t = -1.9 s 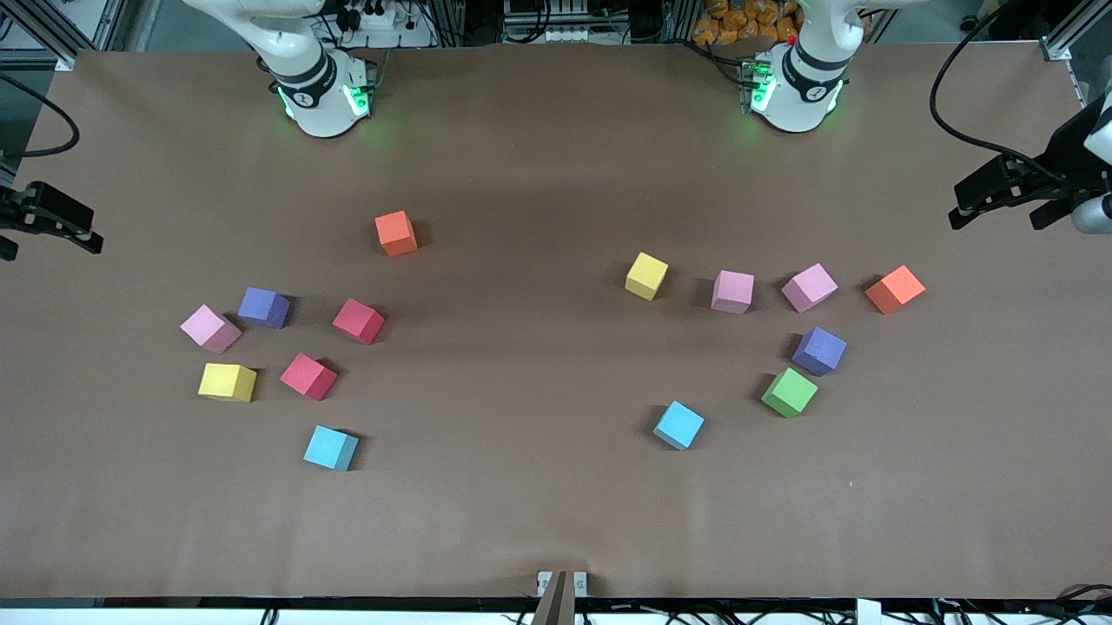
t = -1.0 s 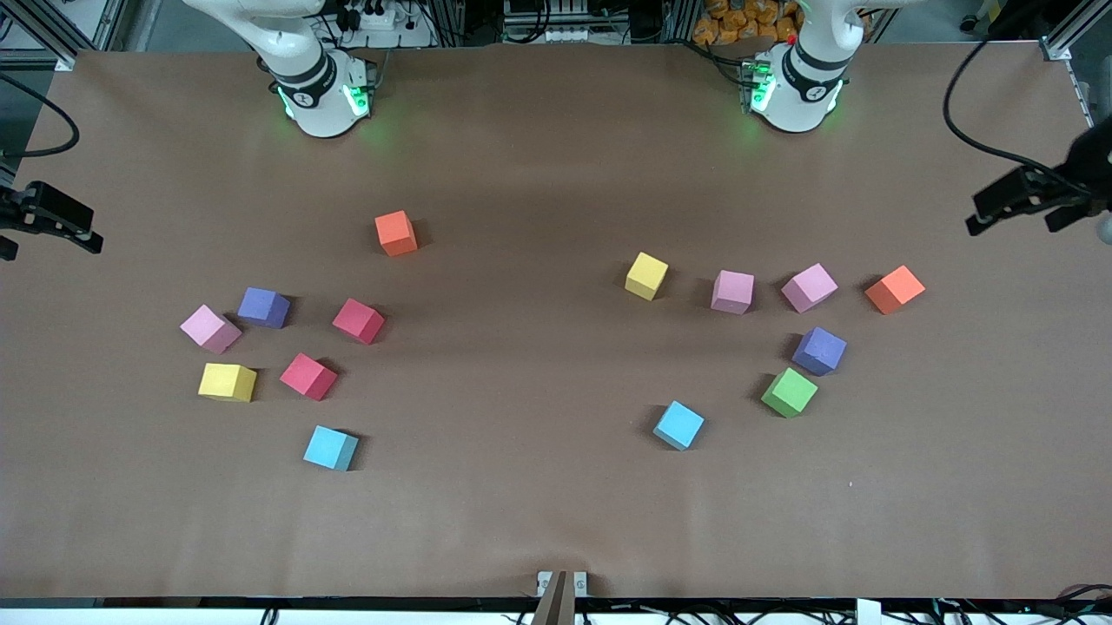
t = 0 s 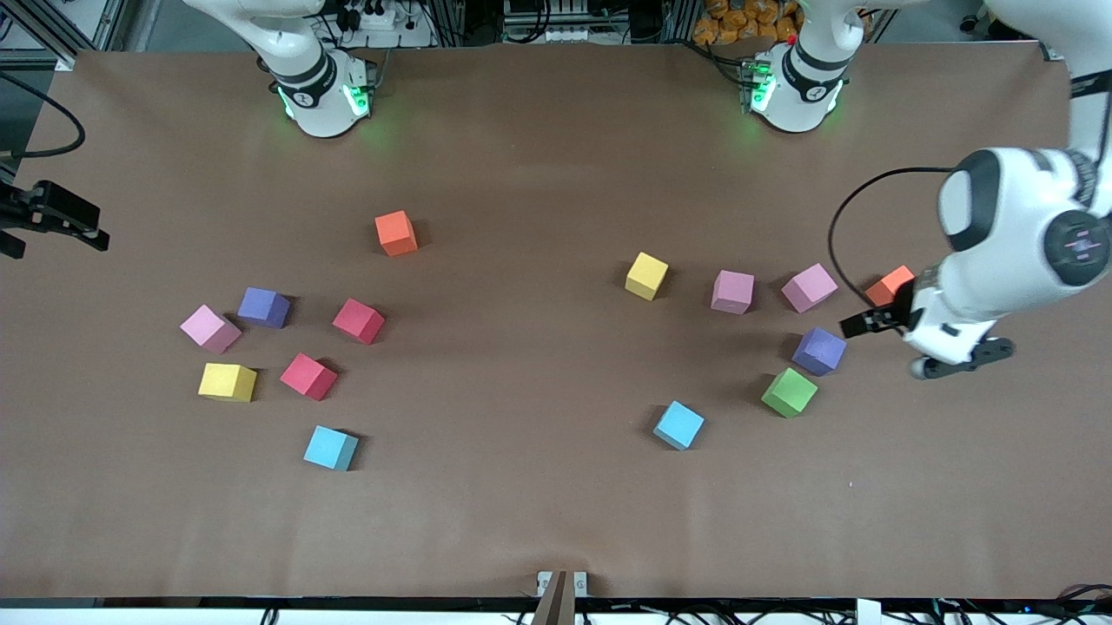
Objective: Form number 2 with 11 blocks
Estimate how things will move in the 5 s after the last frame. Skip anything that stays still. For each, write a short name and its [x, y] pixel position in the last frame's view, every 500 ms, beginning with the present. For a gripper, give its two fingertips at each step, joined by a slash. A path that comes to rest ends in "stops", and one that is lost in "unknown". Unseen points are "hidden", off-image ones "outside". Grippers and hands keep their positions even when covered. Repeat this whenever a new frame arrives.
pink block: [808, 288] [808, 288] [808, 288] [808, 288] [812, 291] [819, 286] [754, 263] [656, 231] [570, 200] [539, 185] [541, 182]
robot's left gripper: [848, 333]/[899, 318] [811, 323]/[854, 303] [801, 309]/[838, 286] [796, 299]/[832, 275] [796, 297]/[822, 280] [812, 297]/[837, 278] [742, 271]/[764, 247] [653, 236]/[669, 209] [553, 208]/[564, 180] [534, 193]/[537, 165] [538, 194]/[538, 167]
robot's right gripper: [28, 252]/[105, 245] [79, 265]/[151, 255] [116, 300]/[182, 289] [202, 347]/[258, 331] [234, 349]/[285, 331] [257, 351]/[306, 330] [281, 359]/[327, 332] [286, 371]/[327, 340] [297, 368]/[333, 334] [313, 357]/[346, 322] [331, 350]/[360, 312]

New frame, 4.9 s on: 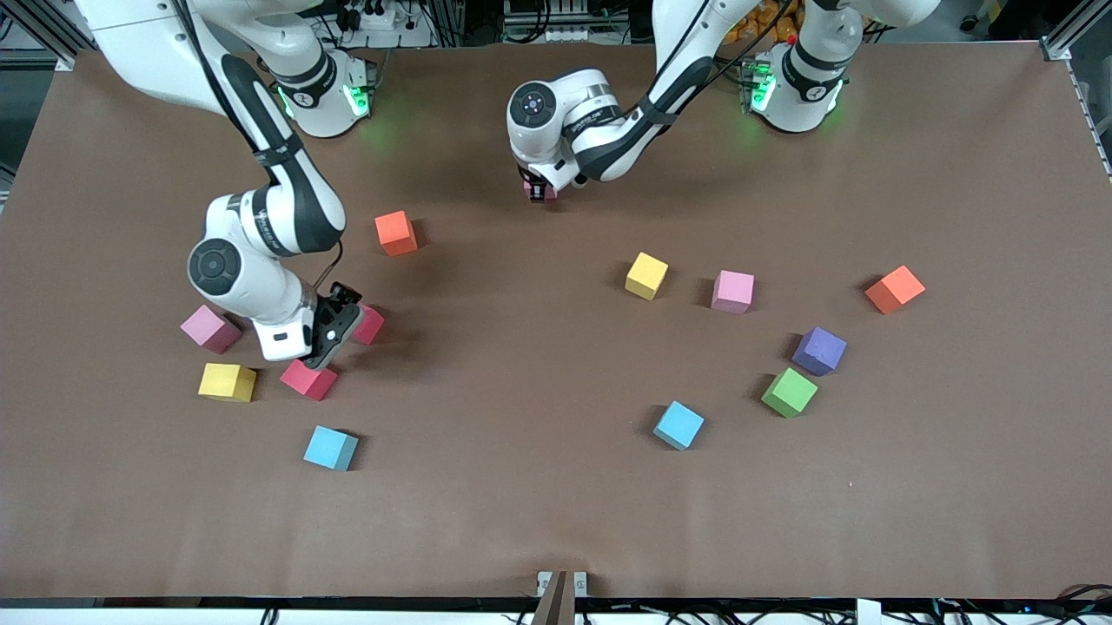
red block: [358, 321] [358, 321] [358, 321] [360, 323] [360, 323] [362, 322] [365, 322] [382, 315] [420, 298] [466, 266] [501, 231]
robot's left gripper: [538, 194]/[538, 166] [541, 193]/[541, 167] [551, 200]/[551, 173] [552, 202]/[552, 166] [555, 198]/[556, 159] [564, 195]/[565, 155] [629, 256]/[635, 213] [670, 280]/[686, 238] [670, 293]/[686, 252] [666, 291]/[683, 251] [651, 292]/[668, 252]
robot's right gripper: [326, 352]/[355, 315] [336, 348]/[363, 309] [336, 346]/[361, 307] [347, 343]/[371, 304] [344, 345]/[366, 307] [348, 346]/[362, 320] [356, 337]/[366, 312] [367, 330]/[376, 303] [408, 312]/[414, 285] [464, 279]/[467, 253] [504, 234]/[506, 209]

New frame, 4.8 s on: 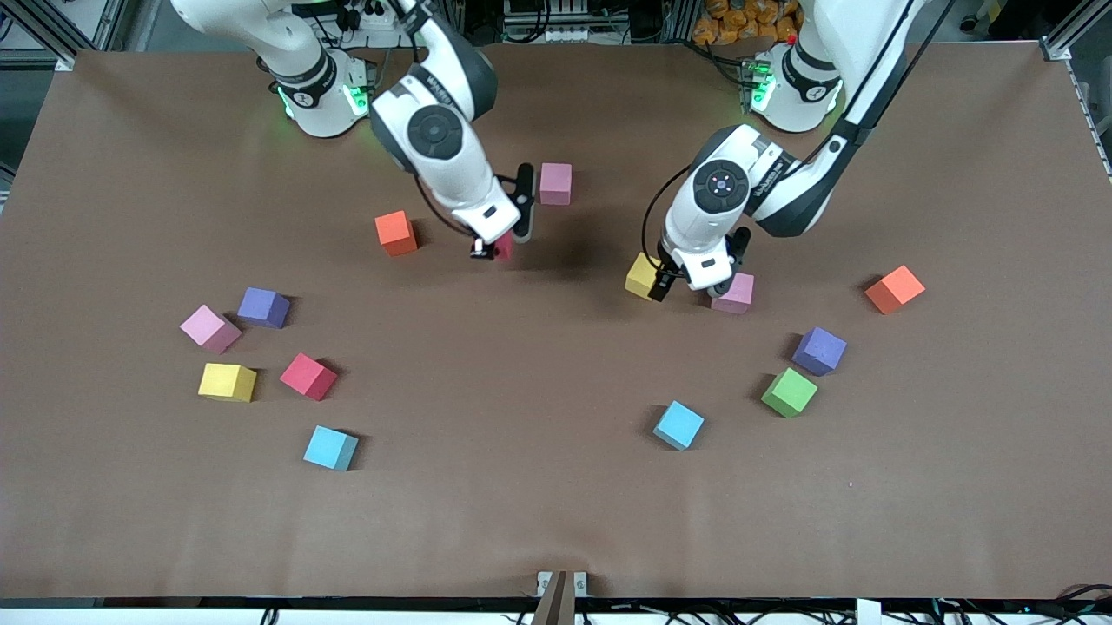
red block: [495, 241] [508, 218] [520, 195] [527, 181] stops
yellow block: [646, 276] [646, 276] [646, 276] [650, 277] [685, 294] [738, 319] stops
robot's left gripper: [657, 292]/[674, 252] [649, 292]/[666, 253] [646, 294]/[661, 256] [649, 291]/[660, 263] [693, 318]/[697, 293] [749, 336]/[749, 308] [746, 333]/[748, 306] [749, 337]/[749, 309] stops
robot's right gripper: [490, 254]/[493, 229] [514, 217]/[514, 193] [522, 199]/[522, 175] stops

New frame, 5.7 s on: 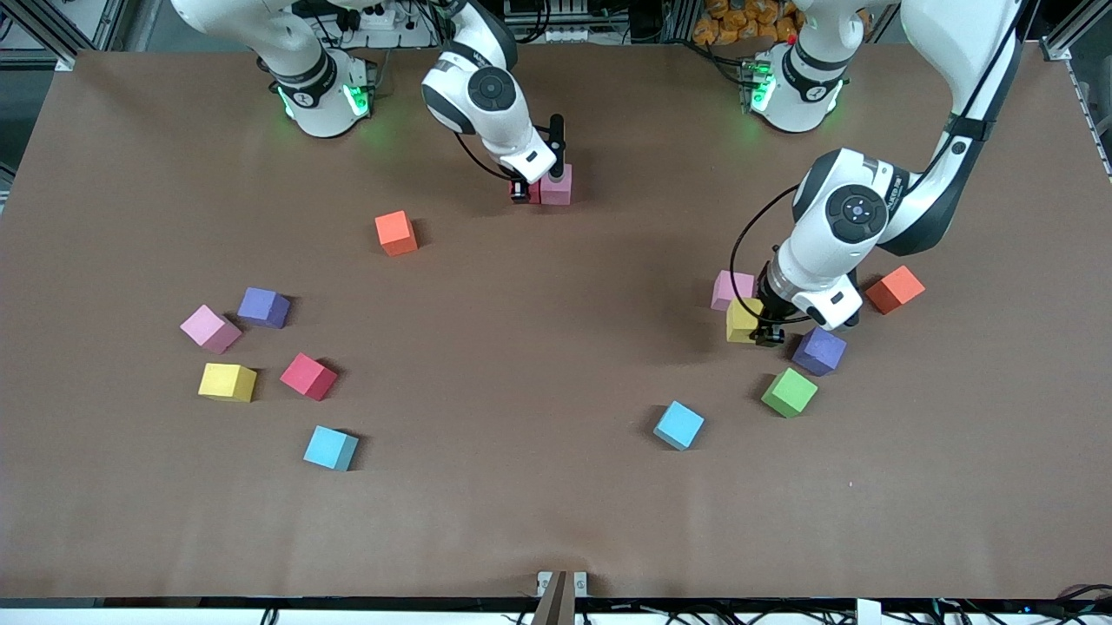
yellow block: [744, 321] [741, 319] [738, 317] [724, 302] [713, 287] [703, 278] [670, 250] [636, 220] [616, 199] [600, 186] [597, 185]
robot's left gripper: [756, 338]/[755, 310] [756, 338]/[755, 310] [754, 337]/[754, 309] [729, 316]/[730, 288] [722, 303]/[724, 275] [718, 299]/[720, 271] [672, 267]/[672, 240] [640, 229]/[640, 204] [620, 212]/[621, 187] [604, 198]/[604, 173] [596, 188]/[597, 164]
robot's right gripper: [525, 199]/[525, 172] [524, 199]/[525, 171] [524, 202]/[525, 167] [517, 201]/[518, 163] [501, 207]/[503, 166] [431, 235]/[445, 192] [335, 288]/[366, 247] [276, 323]/[312, 285] [264, 369]/[298, 329] [263, 375]/[295, 334] [259, 377]/[291, 336]

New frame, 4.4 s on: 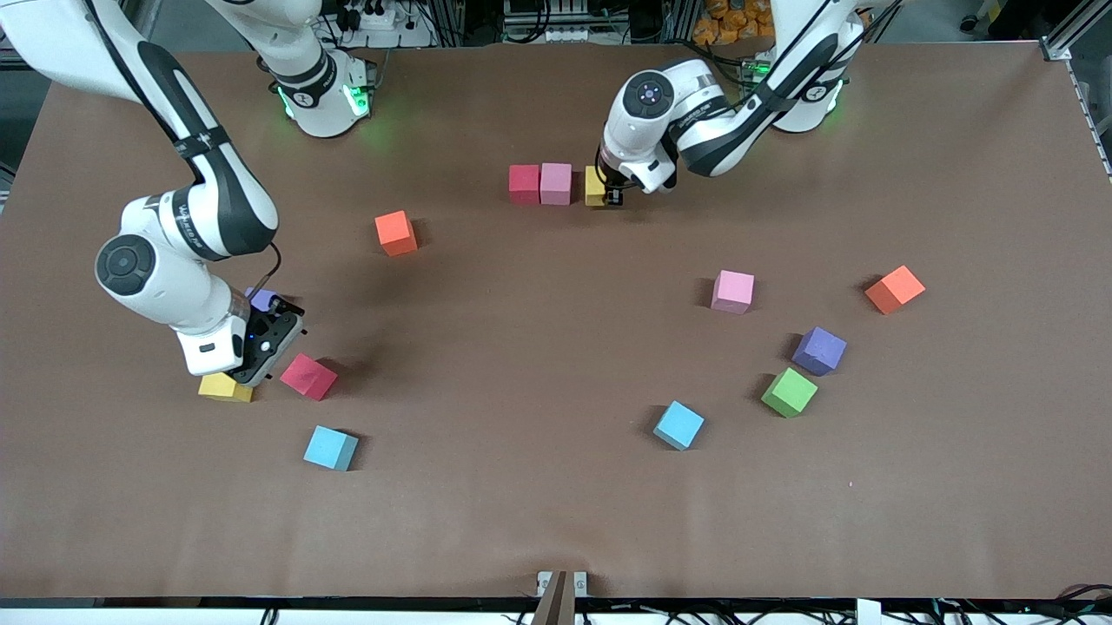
red block: [308, 377] [308, 377] [308, 377] [308, 377] [308, 377] [308, 377] [309, 377] [312, 379] [311, 380] [313, 371] [364, 337]
robot's left gripper: [607, 201]/[608, 176] [596, 188]/[597, 164] [596, 192]/[597, 168] [595, 198]/[596, 174] [591, 197]/[592, 174] [592, 199]/[593, 175] [589, 199]/[592, 165] [591, 202]/[594, 164] [595, 214]/[597, 174] [654, 266]/[654, 222] [735, 314]/[742, 268]
robot's right gripper: [267, 374]/[299, 333] [259, 377]/[292, 336] [260, 378]/[292, 337] [263, 378]/[295, 337] [269, 382]/[299, 341] [271, 382]/[302, 341] [279, 389]/[308, 347] [297, 397]/[321, 356] [291, 399]/[316, 360] [292, 385]/[309, 360] [342, 345]/[364, 321]

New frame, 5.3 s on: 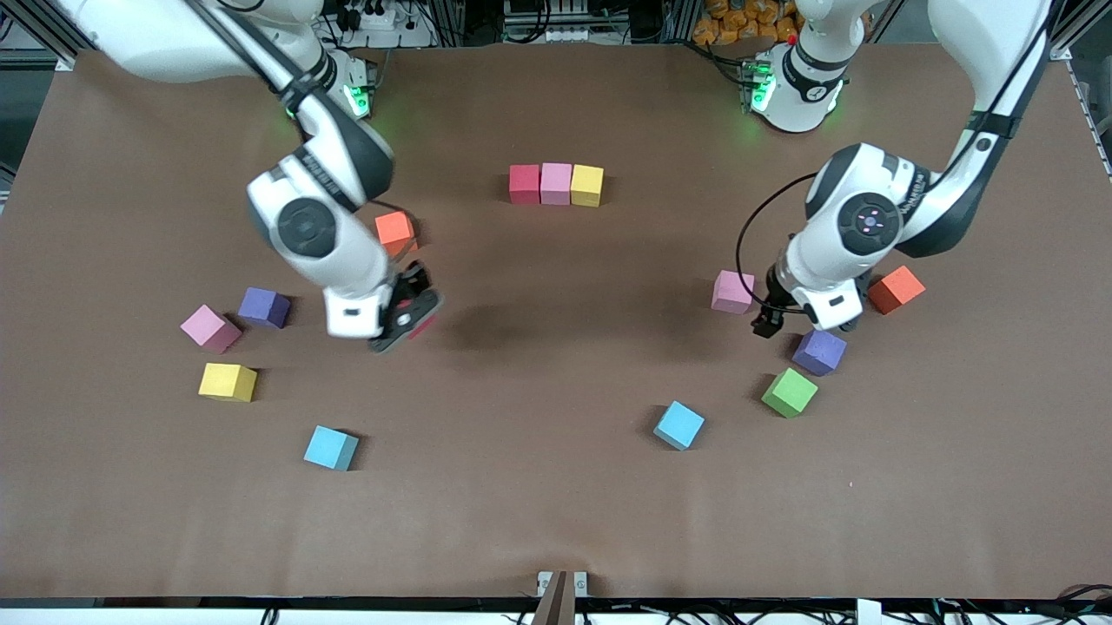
red block: [414, 316] [492, 278] [550, 249] [569, 236] [574, 228] [580, 220] stops
robot's left gripper: [758, 325]/[772, 280] [771, 328]/[791, 287] [741, 309]/[752, 266] [747, 309]/[757, 266] [815, 334]/[834, 294] [821, 350]/[843, 309] [820, 370]/[837, 328] stops
robot's right gripper: [395, 322]/[421, 301] [480, 278]/[508, 263] [535, 249]/[562, 238] [554, 232]/[582, 227] [565, 216]/[593, 215] stops

